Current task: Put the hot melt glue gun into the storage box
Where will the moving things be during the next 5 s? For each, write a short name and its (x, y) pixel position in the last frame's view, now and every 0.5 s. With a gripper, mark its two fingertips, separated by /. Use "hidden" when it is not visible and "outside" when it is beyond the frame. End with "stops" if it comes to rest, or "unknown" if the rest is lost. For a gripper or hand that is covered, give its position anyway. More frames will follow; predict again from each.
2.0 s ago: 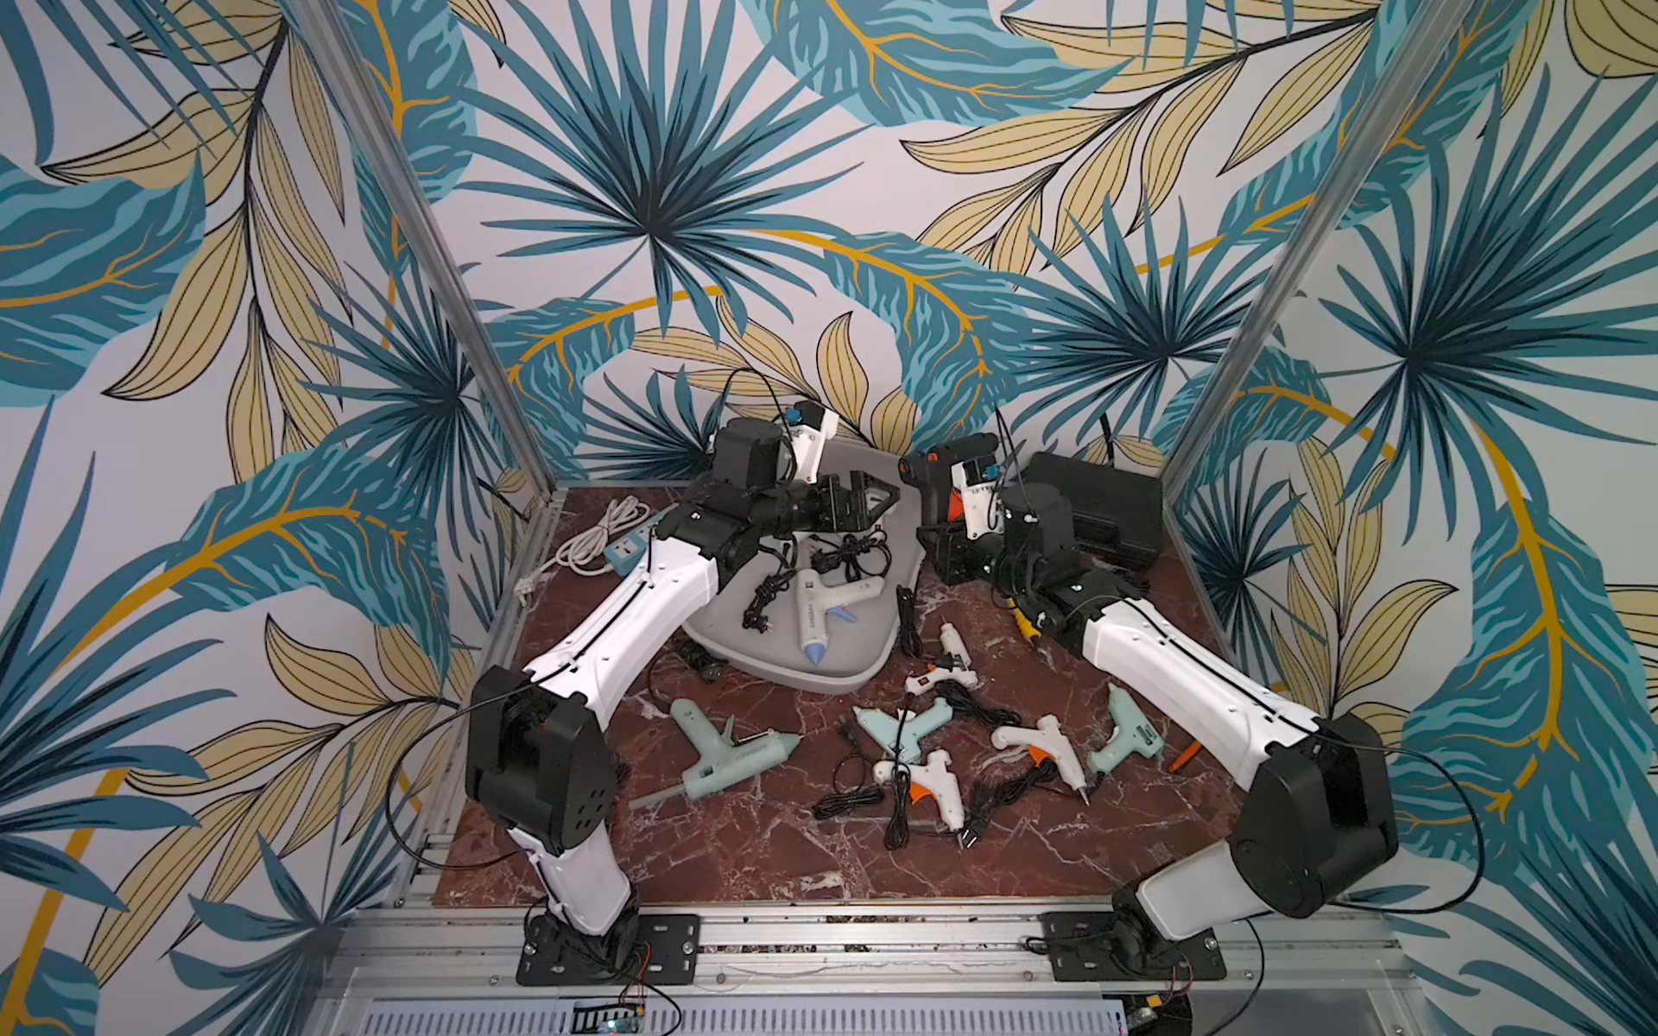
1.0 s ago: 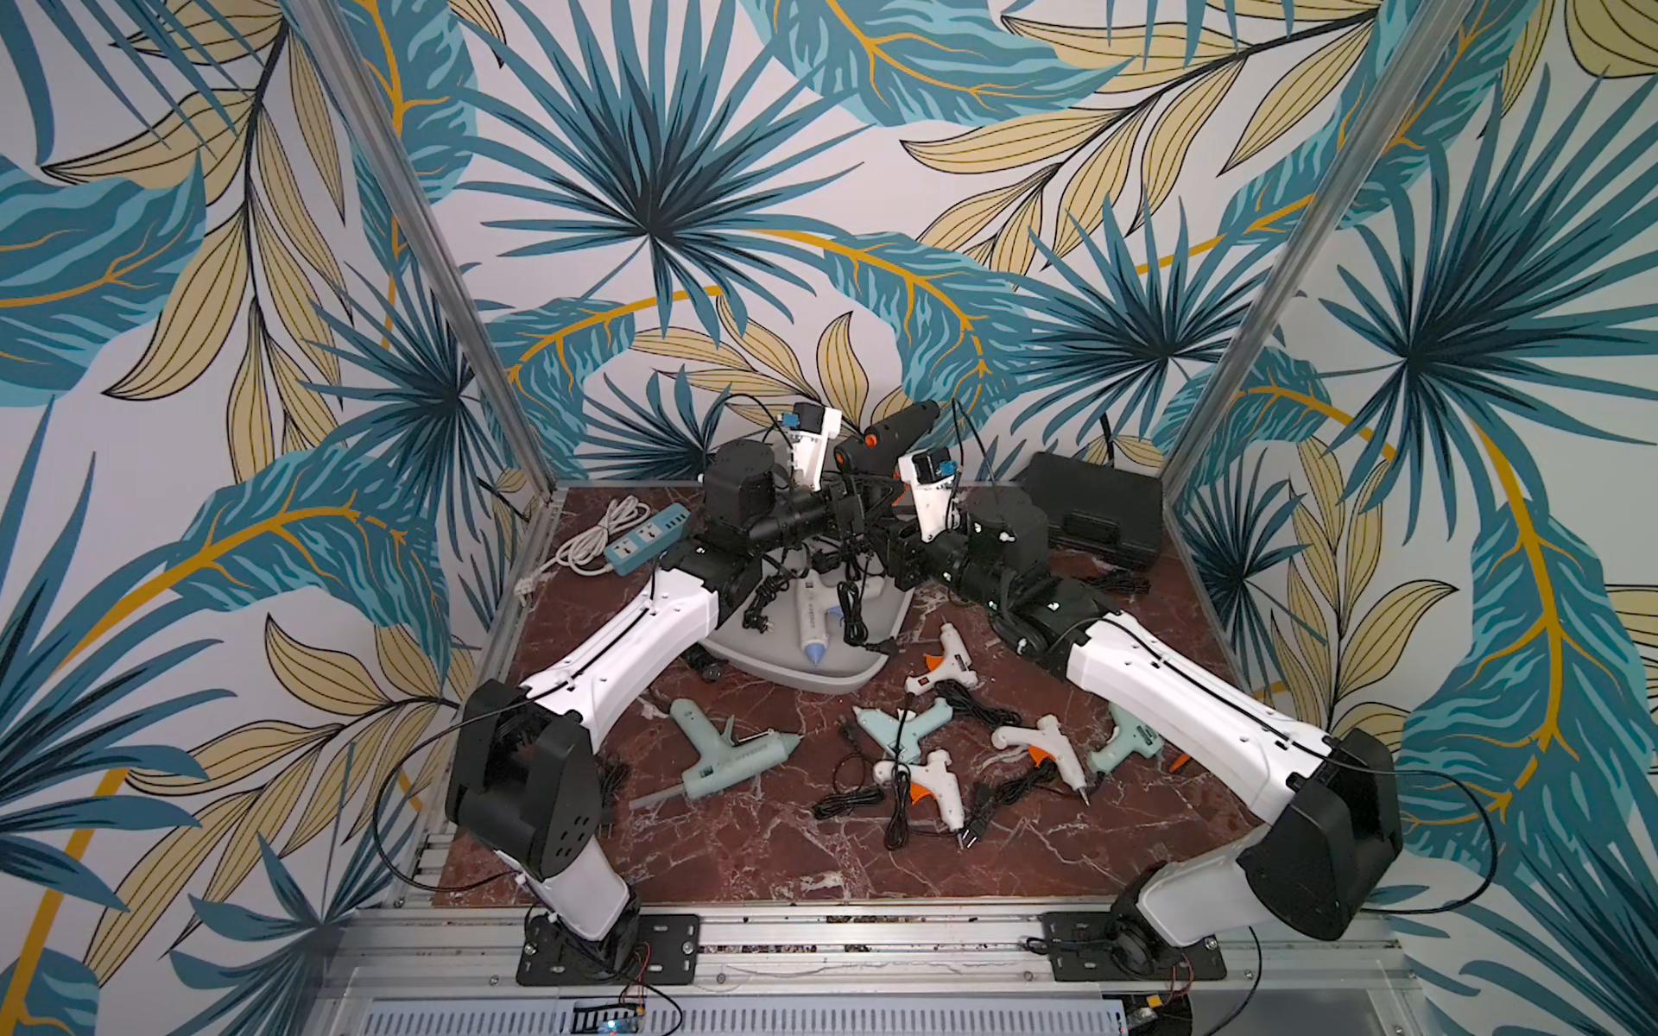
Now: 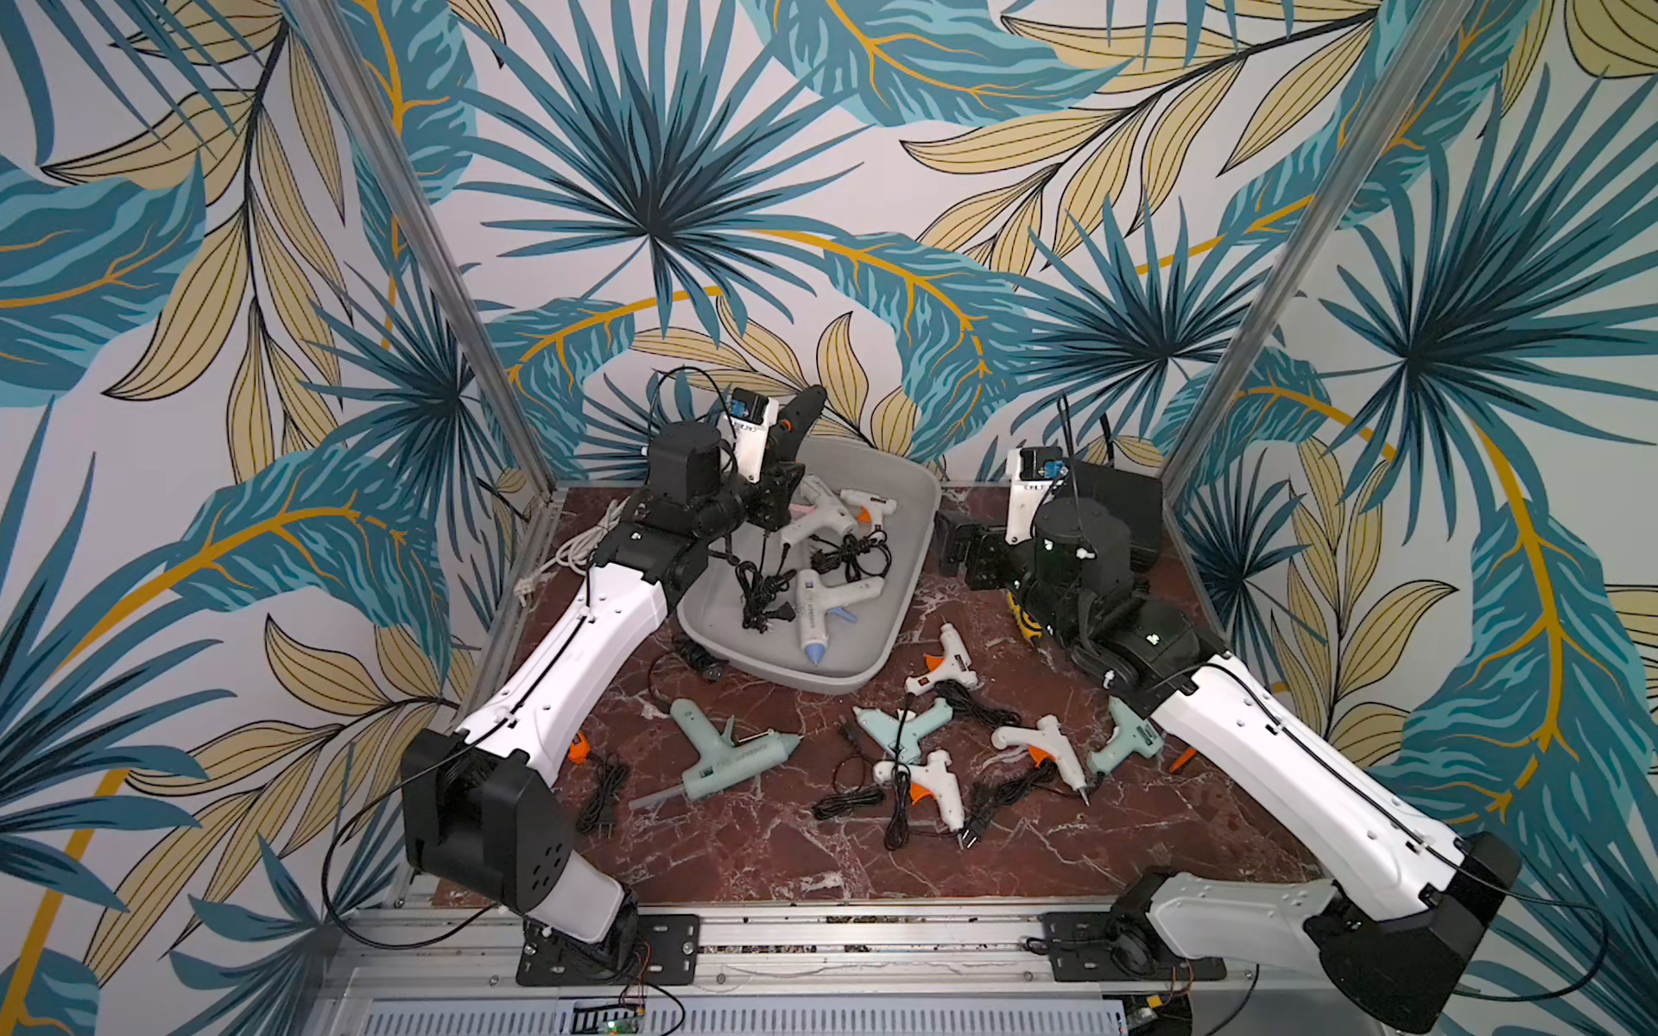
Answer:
black glue gun: (788, 438) (779, 487) (771, 537) (766, 550) stops
robot's left gripper: (782, 461)/(804, 469) (750, 500)/(772, 509) (750, 544)/(766, 558) (746, 559)/(759, 576) (751, 538)/(784, 581) (764, 522)/(795, 542) (783, 555)/(799, 560) (781, 577)/(794, 581) (774, 569)/(804, 576) (701, 547)/(734, 547) (690, 614)/(713, 612)
robot's right gripper: (938, 514)/(1012, 512) (951, 518)/(1027, 522) (958, 515)/(1034, 521) (959, 516)/(1035, 522) (963, 519)/(1040, 525) (961, 517)/(1037, 523) (957, 521)/(1034, 527) (962, 524)/(1040, 530) (1038, 549)/(1115, 568) (1068, 585)/(1140, 612) (1063, 606)/(1131, 631)

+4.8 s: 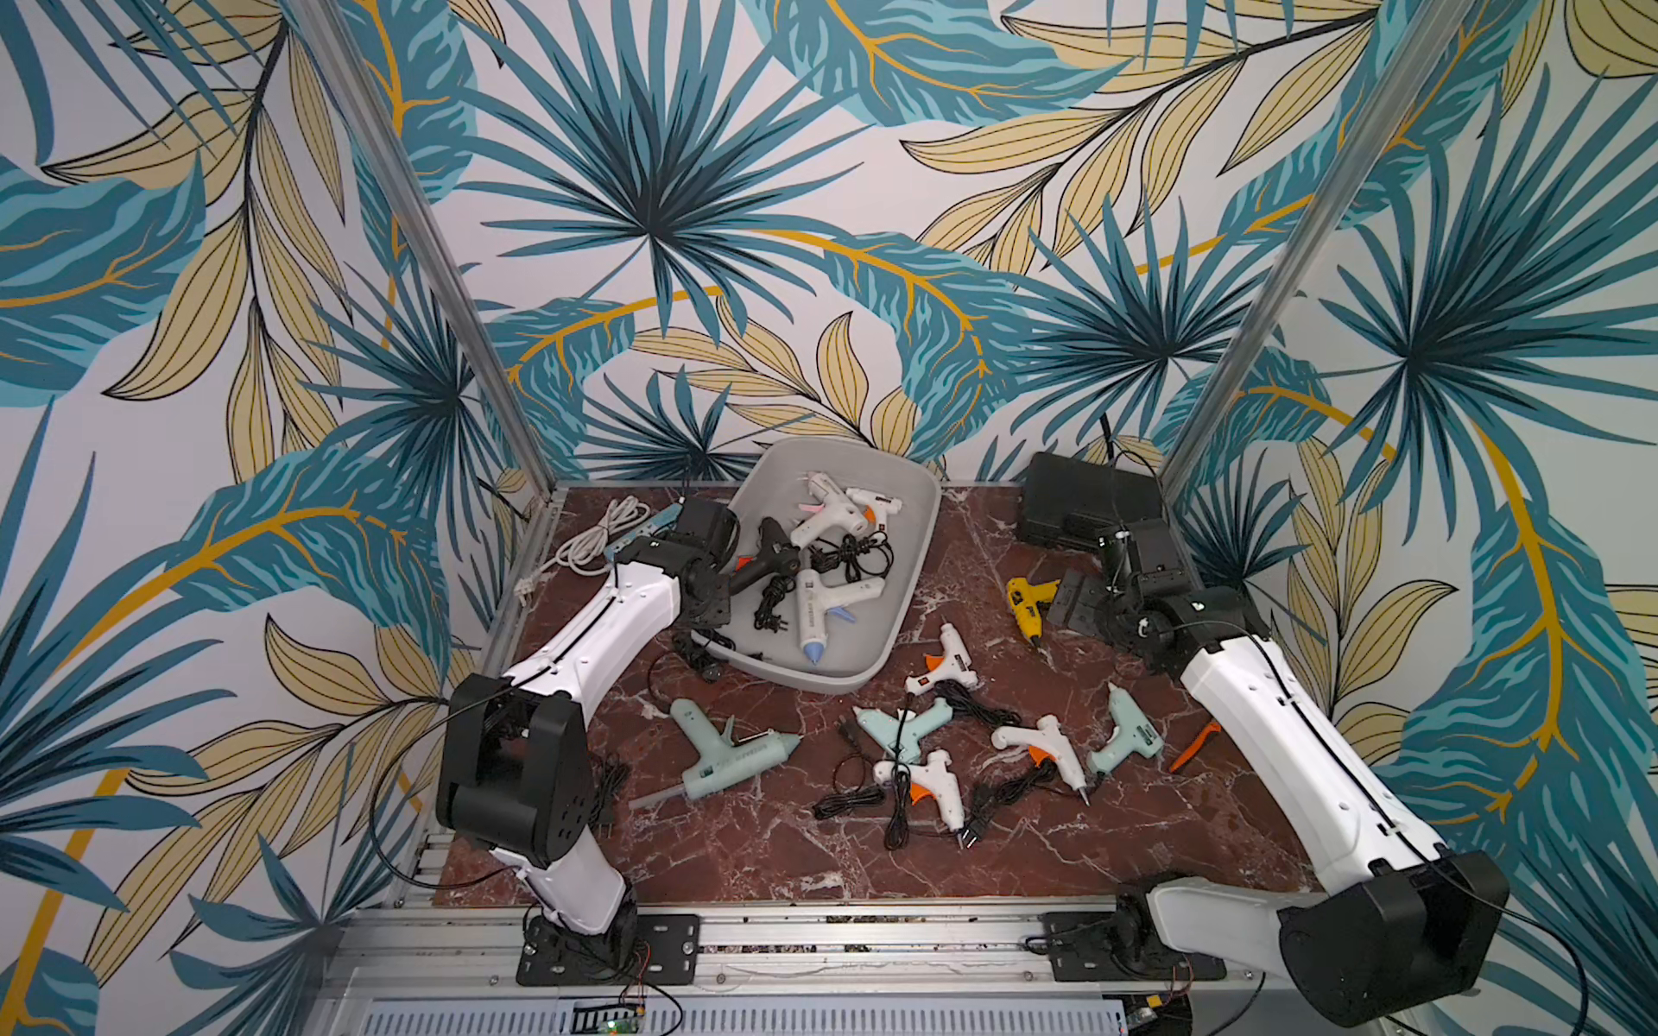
yellow glue gun: (1028, 606) (1028, 606) (1028, 606) (1028, 606) (1028, 606) (1028, 606) (1028, 606) (1014, 564) (975, 535) (920, 516) (865, 497)
robot's left gripper: (680, 614)/(707, 613) (719, 609)/(730, 608) (749, 605)/(769, 604) (762, 615)/(800, 613) (745, 586)/(804, 582) (732, 568)/(793, 558) (712, 561)/(771, 542) (725, 548)/(777, 529) (765, 546)/(817, 529) (733, 555)/(789, 532) (691, 563)/(748, 535)
robot's right gripper: (1064, 600)/(1134, 627) (1062, 612)/(1128, 636) (1048, 610)/(1107, 628) (1020, 605)/(1073, 616) (1012, 614)/(1060, 623) (1013, 617)/(1050, 622) (1013, 618)/(1036, 620) (1006, 610)/(1030, 609) (948, 568)/(971, 560) (884, 532)/(904, 520) (863, 530)/(880, 518)

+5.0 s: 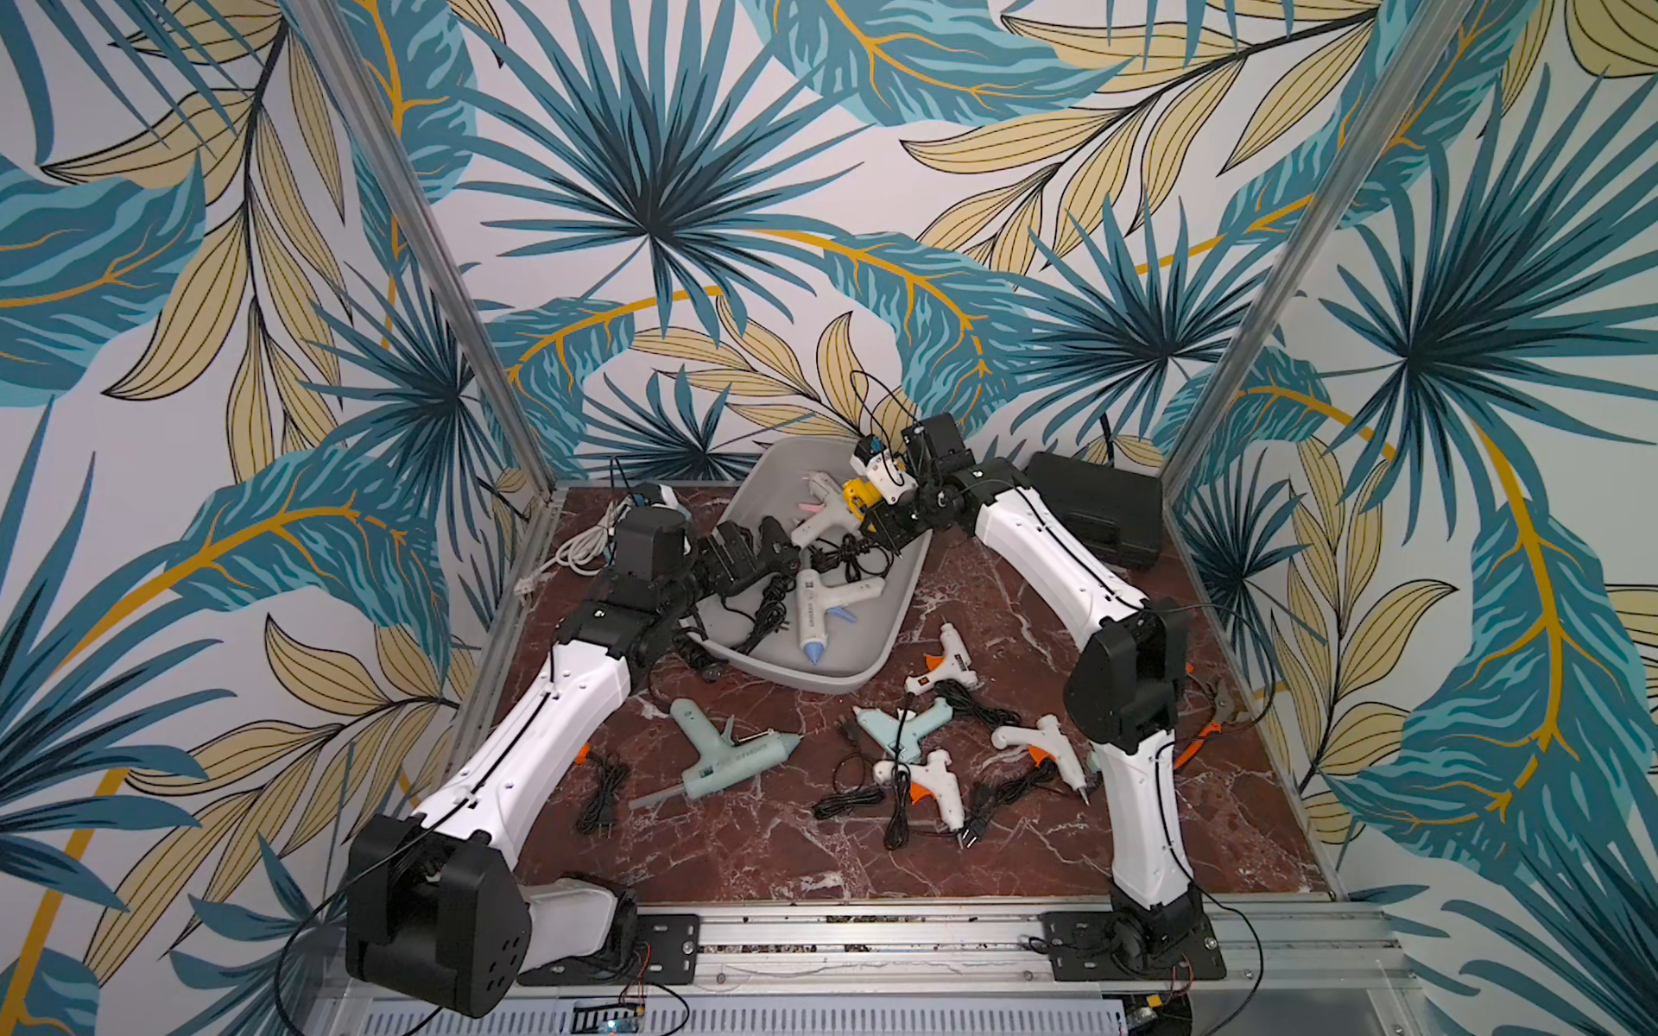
yellow glue gun: (865, 497) (859, 523) (852, 549) (846, 563) stops
robot's left gripper: (691, 563)/(748, 535) (668, 577)/(727, 546) (655, 577)/(717, 546) (654, 577)/(715, 546) (646, 578)/(709, 546) (616, 578)/(681, 543) (610, 587)/(677, 554) (616, 587)/(683, 557) (623, 590)/(688, 560) (637, 586)/(700, 558) (649, 586)/(712, 560)
robot's right gripper: (863, 530)/(880, 518) (856, 558)/(873, 547) (853, 577)/(869, 566) (848, 589)/(864, 578) (845, 593)/(874, 575) (854, 545)/(893, 528) (904, 528)/(953, 520) (993, 567)/(1049, 574) (1075, 611)/(1138, 636) (1115, 668)/(1174, 706) (1143, 687)/(1193, 729)

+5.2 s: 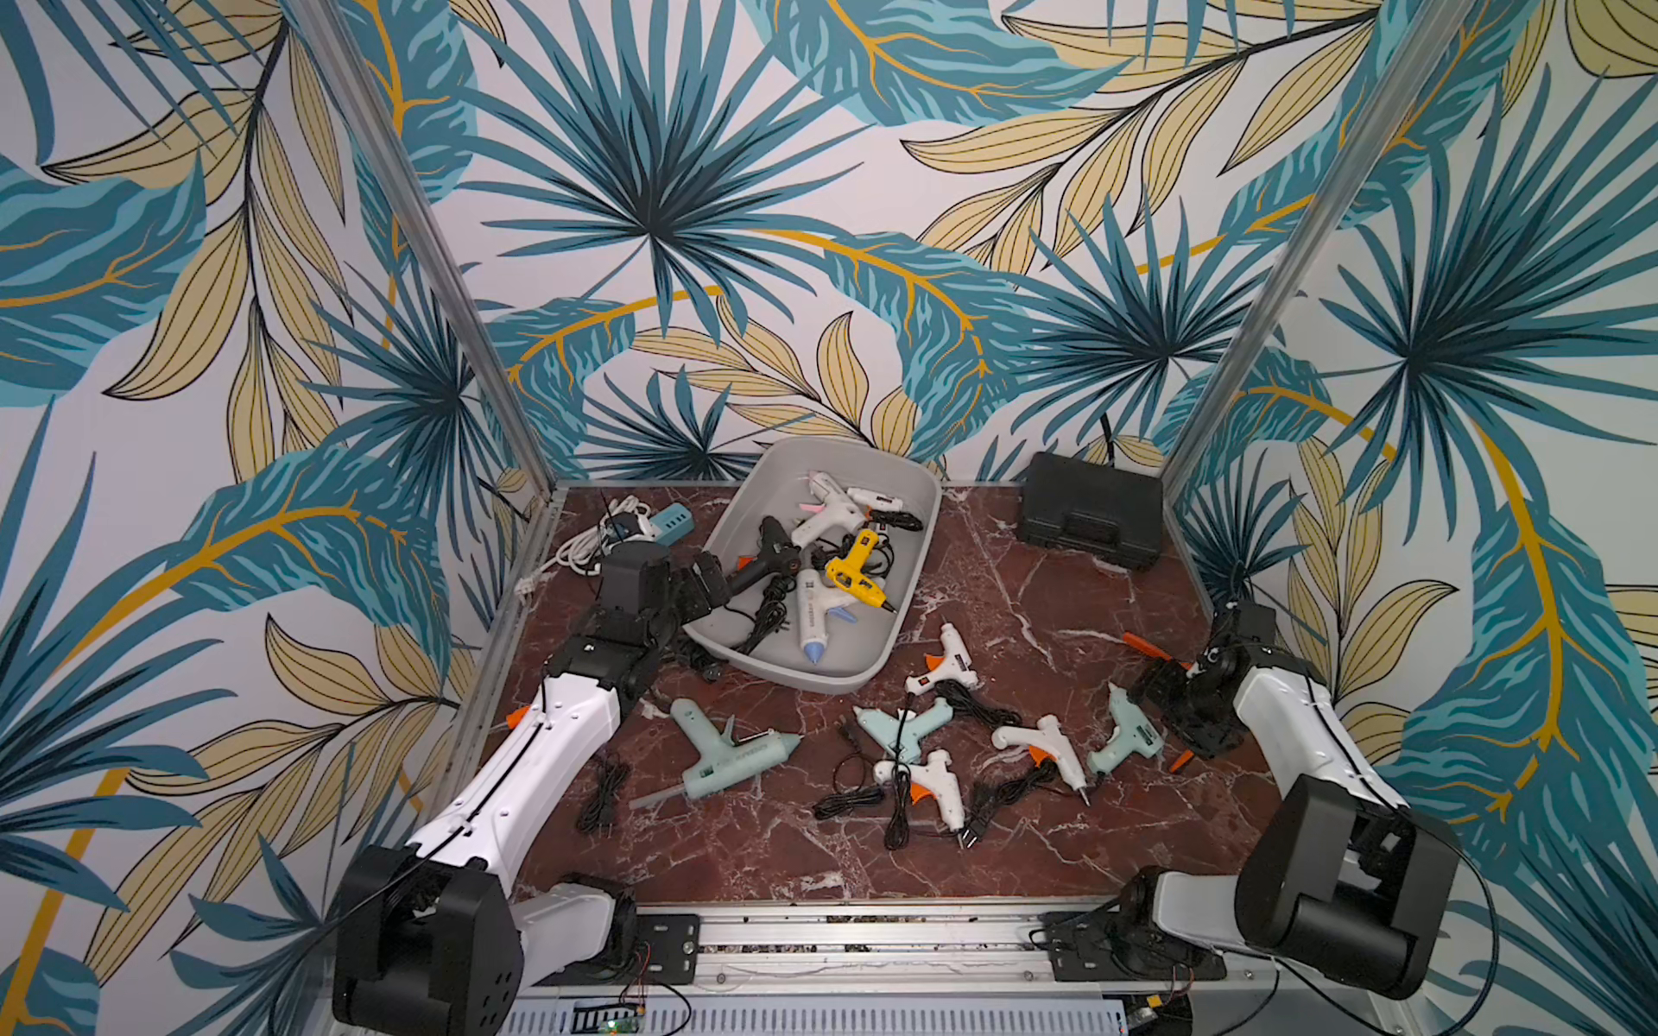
small mint glue gun: (1124, 733) (1124, 732) (1120, 729) (1109, 705) (1121, 616) (1113, 553) (1044, 523) (982, 515) (971, 404) (854, 425) (801, 504)
robot's left gripper: (654, 587)/(715, 562) (663, 584)/(724, 562) (672, 585)/(732, 565) (671, 585)/(732, 565) (671, 586)/(732, 565) (678, 582)/(736, 561) (722, 551)/(774, 537) (831, 509)/(877, 525) (798, 495)/(857, 509) (684, 520)/(751, 508) (611, 534)/(686, 510)
robot's right gripper: (1131, 698)/(1175, 735) (1115, 751)/(1151, 793) (1088, 736)/(1118, 771) (1091, 722)/(1103, 734) (1107, 654)/(1124, 664) (1113, 601)/(1133, 605) (1037, 565)/(1052, 560) (983, 557)/(997, 547) (969, 451)/(987, 444) (866, 467)/(883, 460) (828, 538)/(840, 528)

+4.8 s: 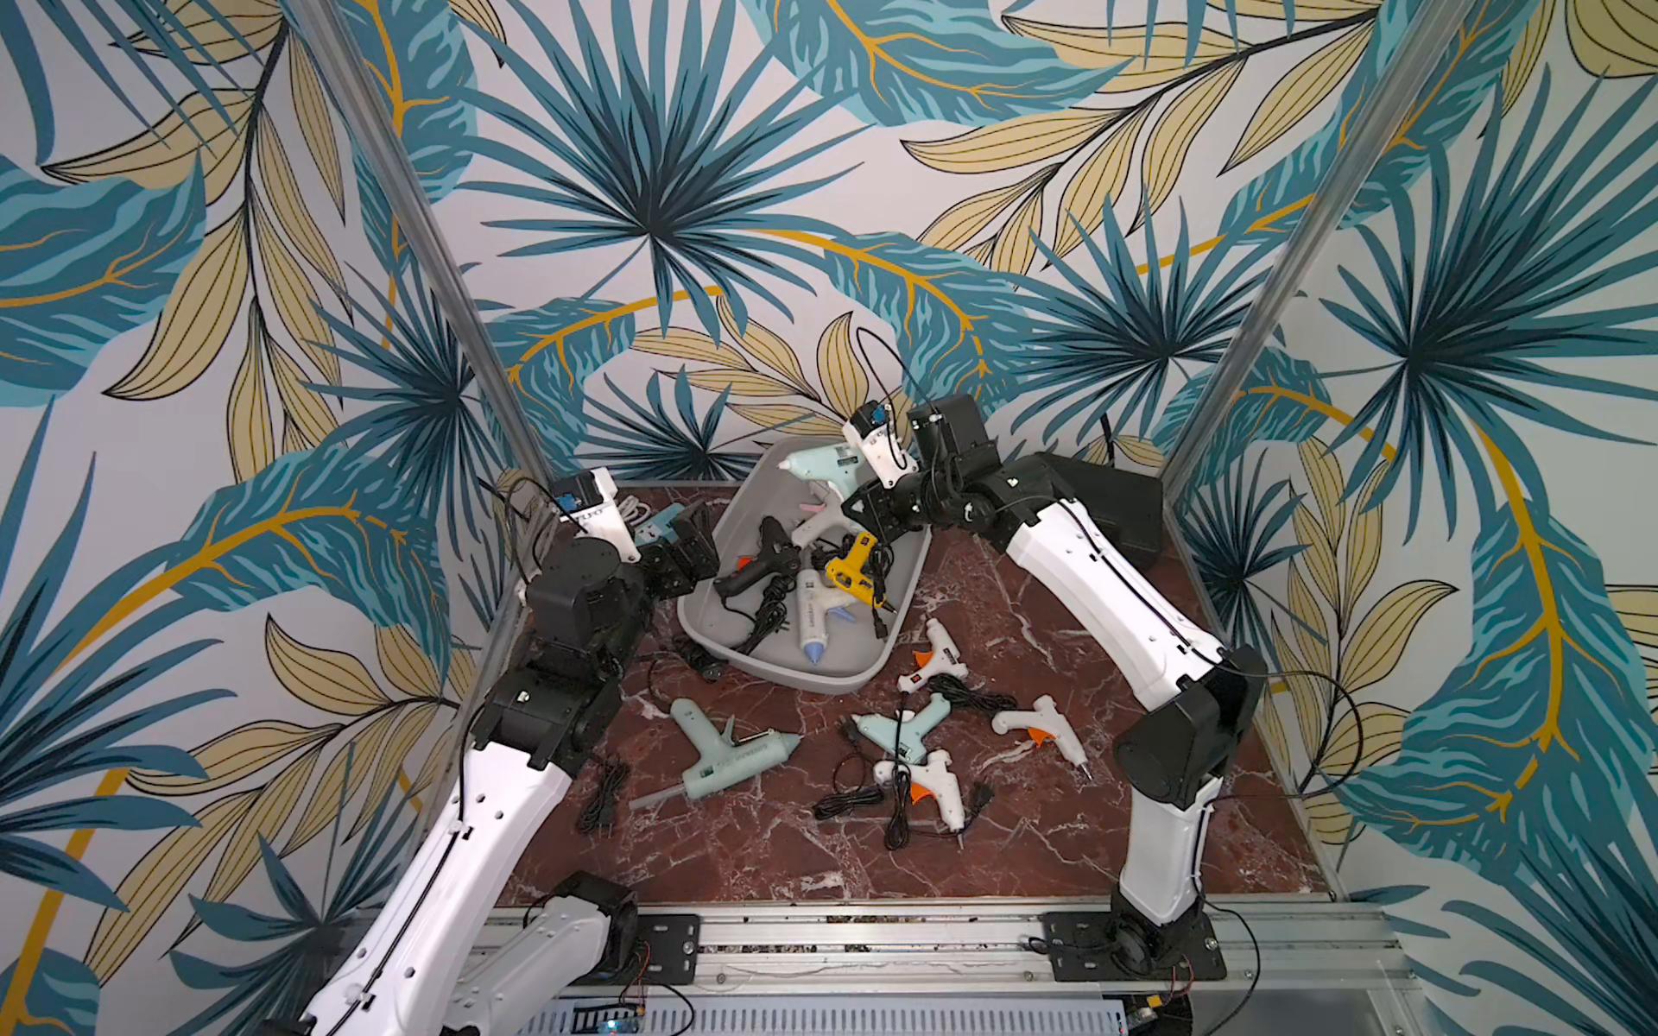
small mint glue gun: (824, 471) (768, 553) (748, 595) (744, 613) stops
robot's left gripper: (631, 528)/(703, 507) (605, 536)/(680, 511) (613, 537)/(688, 513) (622, 538)/(695, 515) (624, 542)/(697, 520) (630, 552)/(704, 534) (696, 638)/(766, 641) (723, 726)/(789, 743) (728, 741)/(791, 763) (729, 735)/(786, 752) (693, 730)/(754, 737)
robot's right gripper: (845, 508)/(858, 499) (792, 581)/(803, 569) (780, 620)/(790, 609) (774, 629)/(789, 612) (767, 633)/(797, 600) (808, 571)/(853, 548) (938, 603)/(1004, 602) (1019, 586)/(1096, 605) (1064, 586)/(1145, 612) stops

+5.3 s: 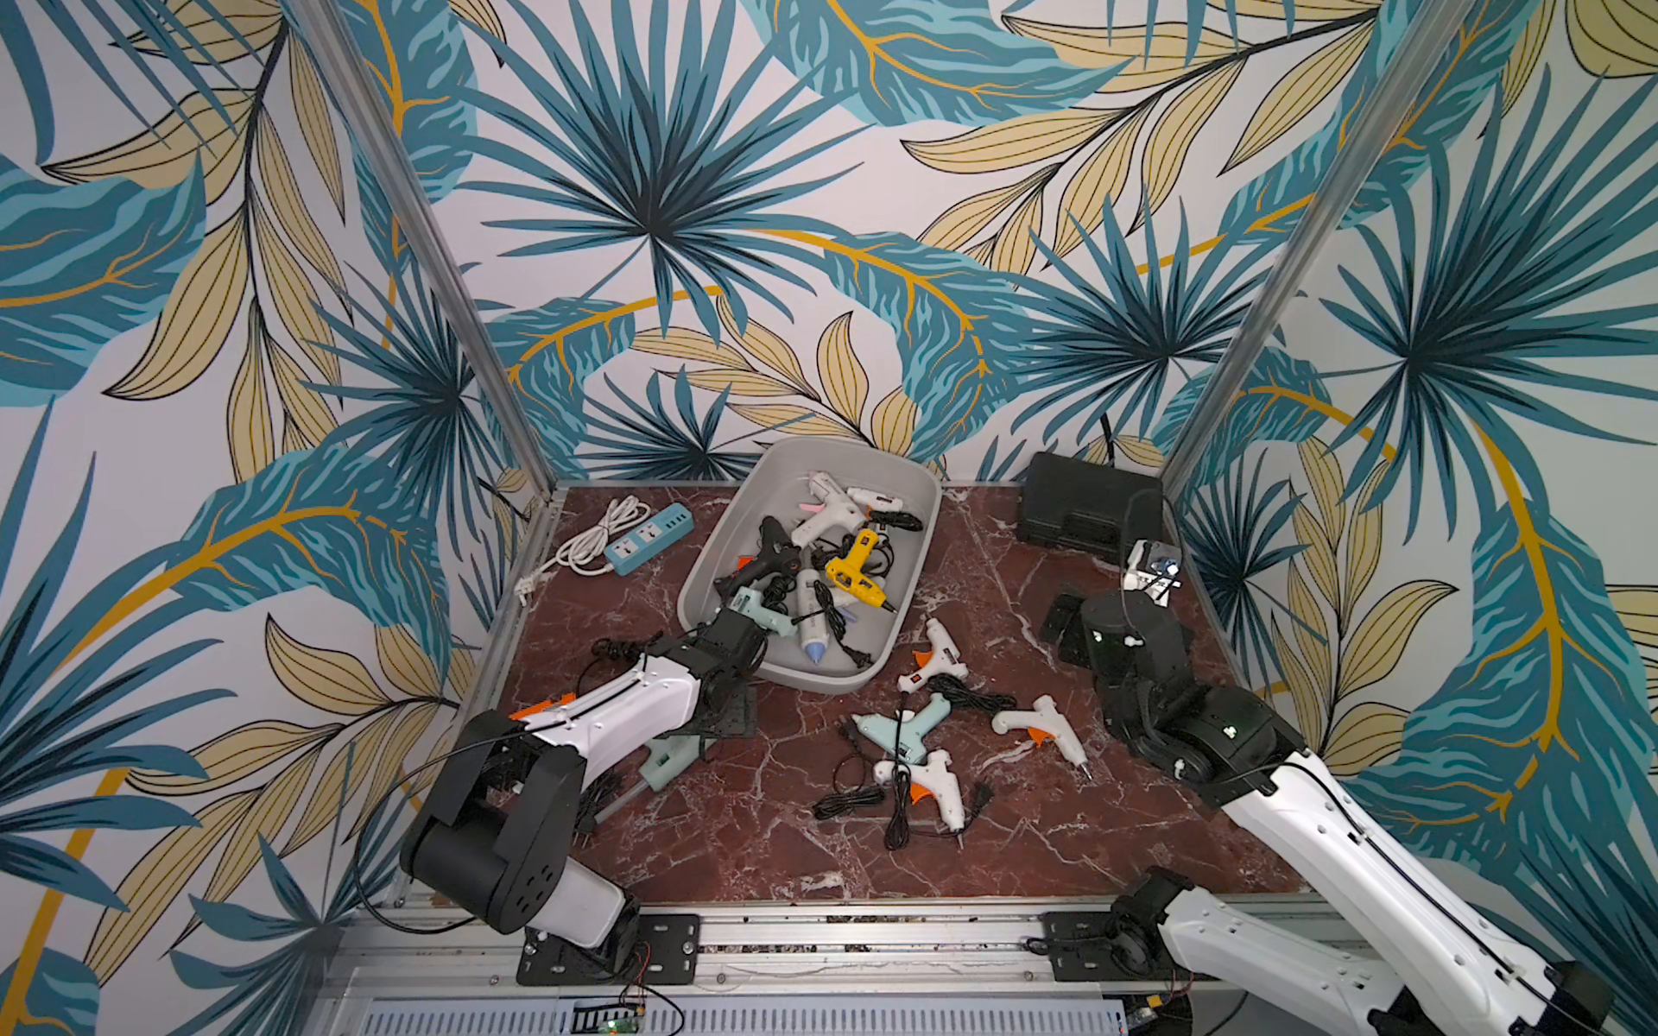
large mint glue gun: (679, 741) (672, 735) (666, 732) (667, 729) (676, 723) (687, 719) (691, 717) (689, 713) (677, 692) (671, 606) (689, 521)
orange glue gun: (549, 720) (543, 724) (538, 728) (536, 728) (536, 728) (536, 728) (535, 729) (525, 734) (521, 738) (515, 742) hidden
robot's left gripper: (674, 723)/(736, 722) (666, 702)/(730, 697) (666, 709)/(734, 700) (635, 763)/(704, 740) (648, 763)/(715, 741) (670, 769)/(718, 755) (682, 758)/(721, 748) (675, 755)/(709, 744) (665, 711)/(696, 696) (665, 659)/(697, 644) (683, 550)/(718, 544)

